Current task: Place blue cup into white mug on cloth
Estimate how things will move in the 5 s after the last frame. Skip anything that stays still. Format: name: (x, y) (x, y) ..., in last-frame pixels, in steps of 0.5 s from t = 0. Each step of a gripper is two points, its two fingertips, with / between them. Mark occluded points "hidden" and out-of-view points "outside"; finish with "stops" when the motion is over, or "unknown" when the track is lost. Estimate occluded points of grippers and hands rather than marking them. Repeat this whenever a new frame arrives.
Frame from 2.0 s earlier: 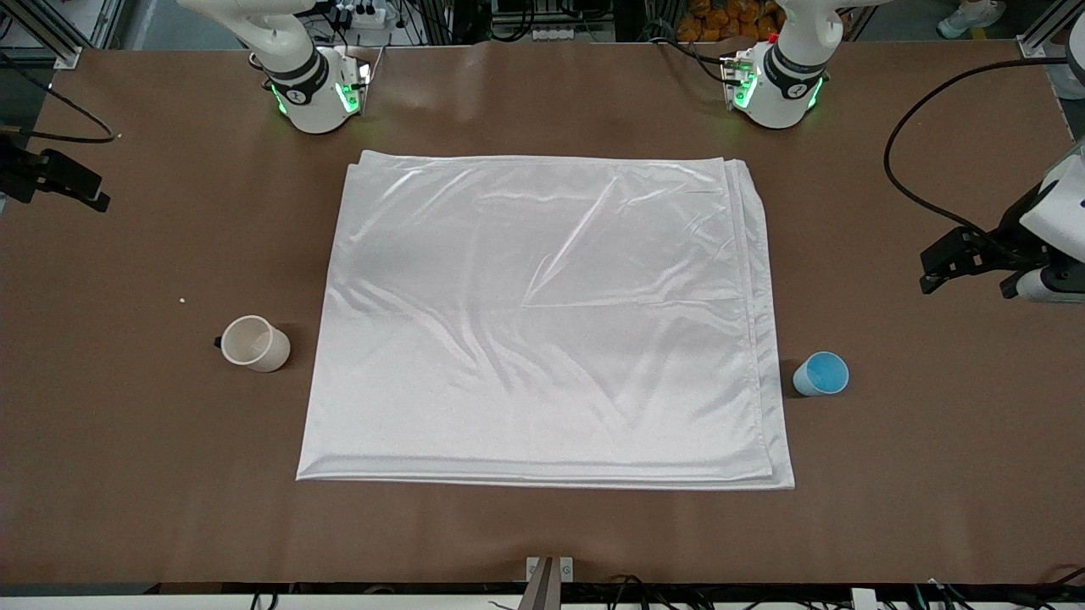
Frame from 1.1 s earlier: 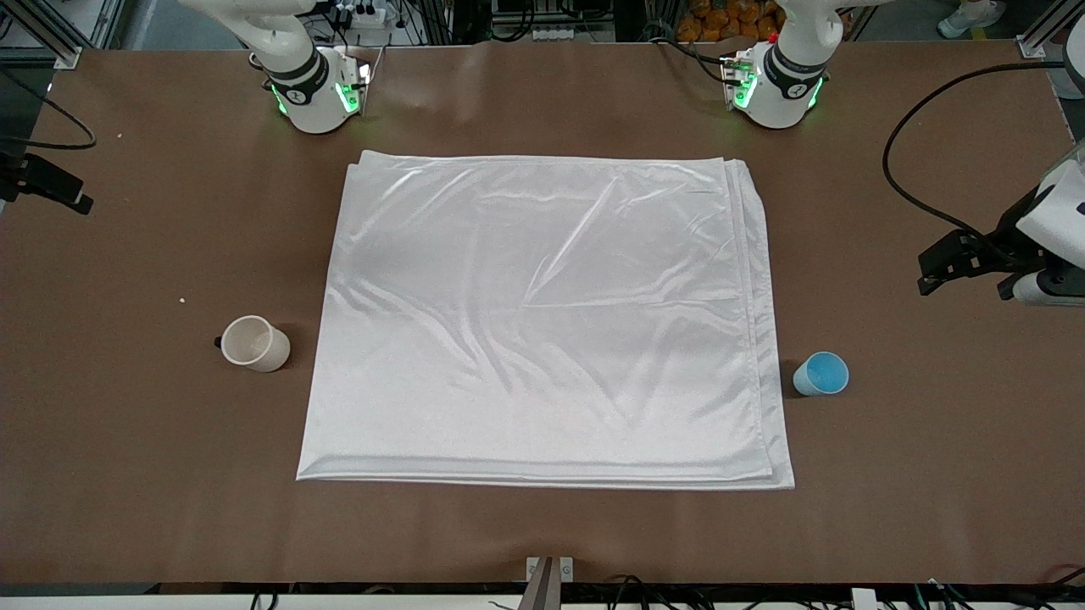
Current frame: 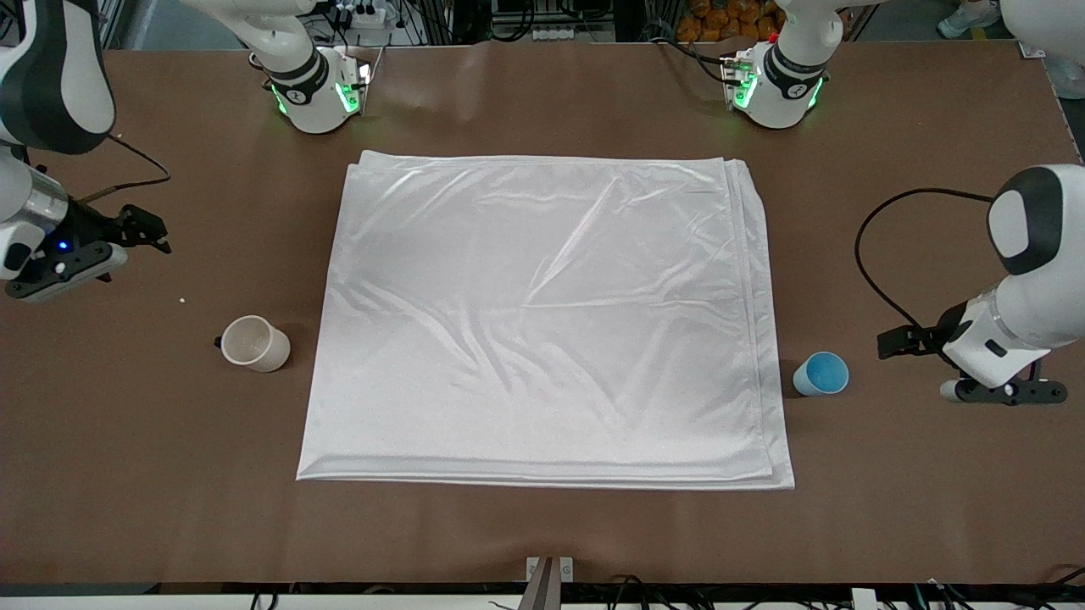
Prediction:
white mug: (254, 344) (254, 344) (254, 344) (254, 344) (254, 344) (254, 344) (254, 344) (263, 344) (326, 334) (425, 313) (479, 309)
blue cup: (820, 374) (820, 374) (820, 374) (820, 374) (820, 374) (819, 372) (816, 373) (821, 377) (832, 377) (822, 369) (765, 350)
robot's left gripper: (882, 354)/(940, 355) (847, 370)/(898, 371) (826, 369)/(874, 370) (821, 372)/(867, 372) (821, 373)/(849, 374) (830, 375)/(832, 375) (824, 376)/(826, 376) (831, 382)/(834, 382) (845, 382)/(848, 383) (840, 379)/(843, 379) (777, 358)/(780, 358)
robot's right gripper: (110, 275)/(165, 249) (163, 322)/(197, 281) (194, 358)/(211, 313) (201, 370)/(206, 325) (207, 372)/(209, 329) (220, 367)/(224, 325) (221, 361)/(224, 339) (219, 357)/(221, 348) (295, 349)/(296, 340) (392, 317)/(394, 308) (442, 317)/(444, 308)

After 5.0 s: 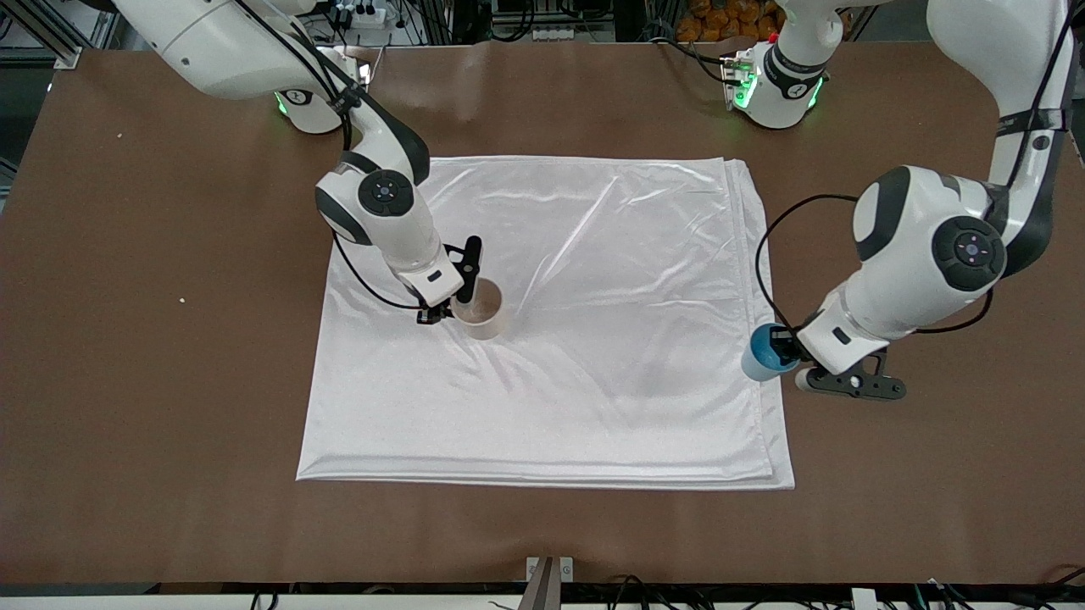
white mug: (476, 308) (513, 310) (523, 313) stops
blue cup: (770, 352) (703, 322) (674, 304) (630, 285) (577, 277) (541, 288) (522, 303) stops
robot's left gripper: (783, 360)/(786, 360) (719, 330)/(721, 330) (692, 311)/(694, 311) (646, 290)/(649, 290) (597, 277)/(600, 277) (560, 287)/(562, 287) (539, 296)/(541, 295) (531, 302)/(544, 300) (513, 309)/(562, 303) (555, 322)/(610, 313) (648, 331)/(711, 326)
robot's right gripper: (439, 316)/(441, 308) (474, 319)/(476, 311) (484, 319)/(485, 308) (478, 334)/(482, 307) (448, 329)/(464, 287) (373, 307)/(408, 266) (269, 279)/(323, 244) (226, 267)/(288, 234) (191, 272)/(260, 244) (158, 256)/(233, 244) (122, 245)/(195, 245)

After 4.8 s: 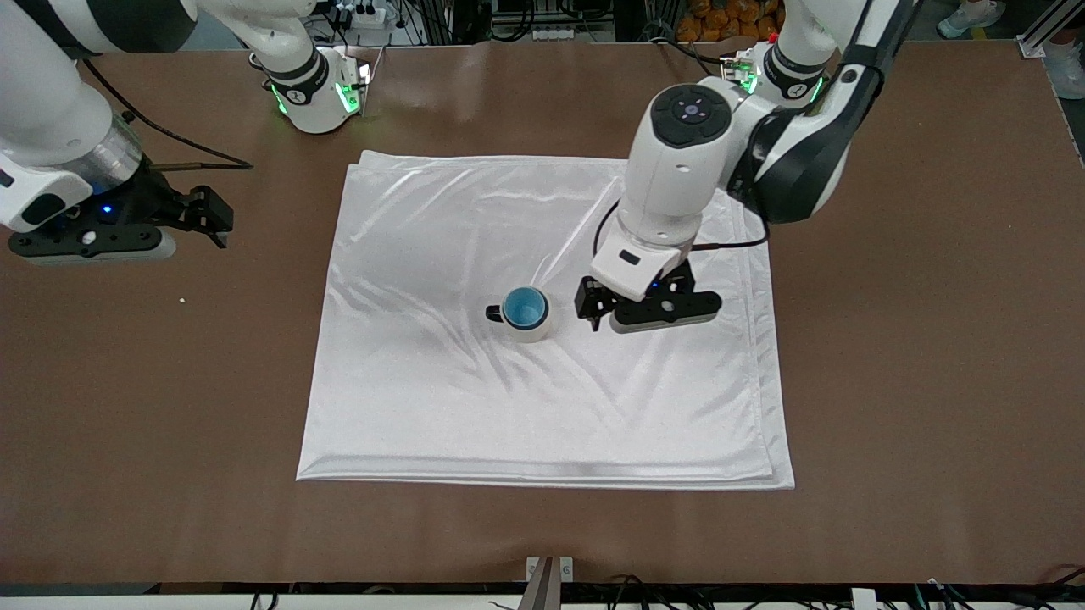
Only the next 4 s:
robot's left gripper: (596, 326)/(654, 318) (691, 337)/(755, 332) (764, 333)/(830, 331) (856, 326)/(924, 328) (904, 285)/(976, 283) (918, 255)/(991, 252) stops
robot's right gripper: (145, 247)/(220, 242) (76, 239)/(147, 244) (46, 225)/(117, 234) (57, 220)/(126, 229) (59, 219)/(125, 229) (54, 221)/(120, 231) stops

